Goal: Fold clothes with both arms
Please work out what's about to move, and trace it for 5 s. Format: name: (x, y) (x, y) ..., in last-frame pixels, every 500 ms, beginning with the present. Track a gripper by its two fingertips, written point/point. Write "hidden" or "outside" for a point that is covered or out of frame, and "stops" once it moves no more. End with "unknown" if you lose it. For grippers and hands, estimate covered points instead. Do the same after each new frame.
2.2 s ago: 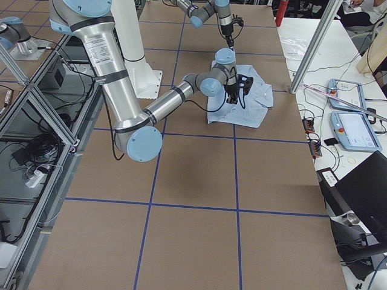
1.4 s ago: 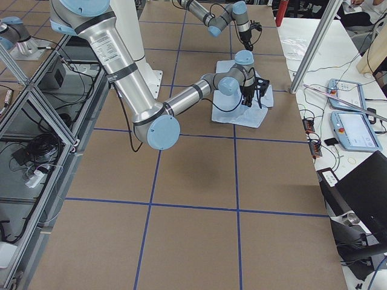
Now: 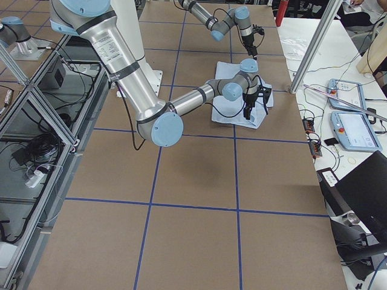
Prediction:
light blue shirt: (241, 95) (241, 95) (241, 95) (241, 95) (241, 95) (230, 98) (214, 102) (202, 105) (192, 106) (187, 107) (187, 107)
robot's left gripper: (250, 56)/(255, 60) (250, 55)/(254, 59) (249, 55)/(254, 59) (248, 54)/(253, 58) (248, 53)/(252, 57) (247, 52)/(252, 56) (245, 49)/(249, 53) (243, 48)/(247, 52) (237, 53)/(240, 56) (213, 62)/(216, 67) (202, 72)/(205, 79)
robot's right gripper: (253, 108)/(248, 119) (231, 108)/(228, 119) (221, 112)/(218, 123) (219, 116)/(217, 125) (217, 120)/(216, 121) (203, 119)/(203, 119) (176, 112)/(176, 112) (146, 99)/(146, 99) (151, 88)/(151, 95) (174, 76)/(173, 90) (179, 74)/(177, 89)

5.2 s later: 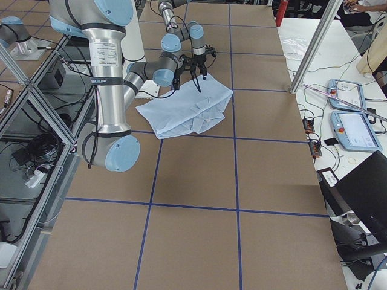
light blue shirt: (187, 107) (187, 107) (195, 103) (204, 99) (218, 94) stops
robot's left gripper: (202, 73)/(205, 79) (203, 76)/(205, 79) (212, 74)/(212, 74) (233, 74)/(233, 74) (254, 74)/(254, 74) (257, 73)/(257, 73) (255, 64)/(259, 69) (243, 54)/(246, 59) (230, 46)/(231, 49) (225, 45)/(227, 48) (224, 45)/(226, 49)
robot's right gripper: (179, 74)/(178, 89) (180, 75)/(178, 89) (180, 74)/(179, 89) (181, 74)/(180, 88) (184, 75)/(183, 89) (187, 77)/(185, 91) (189, 79)/(187, 93) (192, 81)/(191, 94) (194, 84)/(194, 96) (191, 83)/(192, 93) (185, 88)/(187, 96)

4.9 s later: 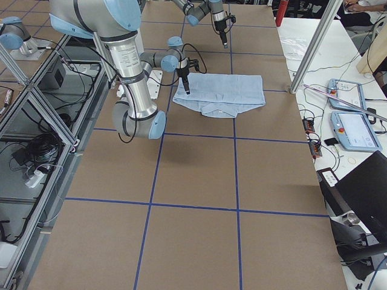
robot's left gripper: (224, 45)/(226, 49) (224, 46)/(226, 49) (224, 47)/(225, 50) (223, 48)/(225, 51) (221, 51)/(222, 55) (220, 53)/(221, 56) (220, 54)/(222, 57) (221, 55)/(222, 59) (216, 57)/(217, 60) (198, 65)/(200, 68) (185, 69)/(187, 74)
robot's right gripper: (186, 87)/(188, 95) (183, 92)/(186, 99) (183, 93)/(186, 100) (186, 97)/(189, 104) (185, 105)/(189, 111) (188, 106)/(191, 113) (203, 93)/(207, 101) (207, 92)/(211, 100) (204, 88)/(207, 97) (199, 86)/(200, 97) (198, 85)/(198, 96)

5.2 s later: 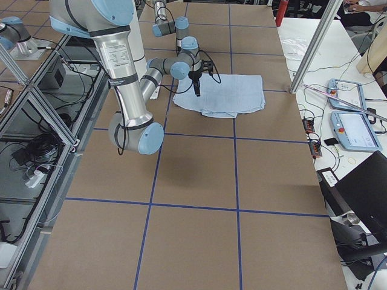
robot's right gripper: (198, 85)/(198, 96) (198, 85)/(199, 96) (198, 85)/(198, 96) (197, 84)/(198, 95) (197, 84)/(198, 95) (197, 84)/(198, 95) (197, 84)/(198, 95) (196, 83)/(196, 94) (190, 85)/(184, 95) (186, 91)/(177, 99) (183, 96)/(174, 104)

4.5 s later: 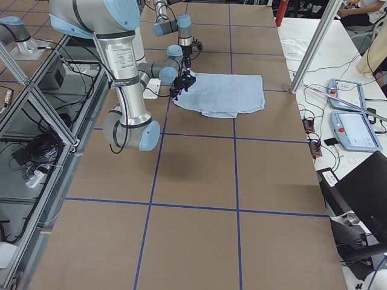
robot's right gripper: (186, 91)/(177, 100) (183, 96)/(174, 104) (181, 95)/(172, 103) (181, 96)/(172, 104) (181, 96)/(172, 103) (182, 96)/(173, 103) (182, 95)/(173, 103) (182, 96)/(173, 104) (182, 96)/(173, 104) stops

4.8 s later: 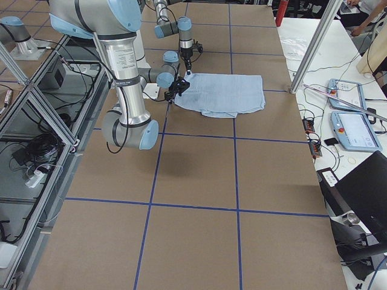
light blue shirt: (220, 94) (220, 94) (220, 94) (220, 93) (221, 92) (210, 89) (207, 89) (207, 90) (207, 91) (210, 90) (211, 90)
robot's left gripper: (189, 74)/(189, 74) (189, 74)/(189, 74) (189, 74)/(189, 74) (189, 74)/(189, 74) (185, 66)/(185, 66) (175, 57)/(175, 57) (165, 50)/(165, 50) (181, 53)/(181, 54) (206, 56)/(206, 56) (219, 61)/(219, 61) (224, 64)/(224, 64)
robot's right gripper: (180, 96)/(171, 103) (178, 97)/(171, 103) (177, 98)/(174, 101) (177, 98)/(176, 98) (178, 91)/(178, 91) (171, 75)/(171, 75) (162, 67)/(162, 67) (179, 73)/(179, 73) (202, 76)/(202, 76) (219, 80)/(218, 80) (224, 83)/(224, 83)

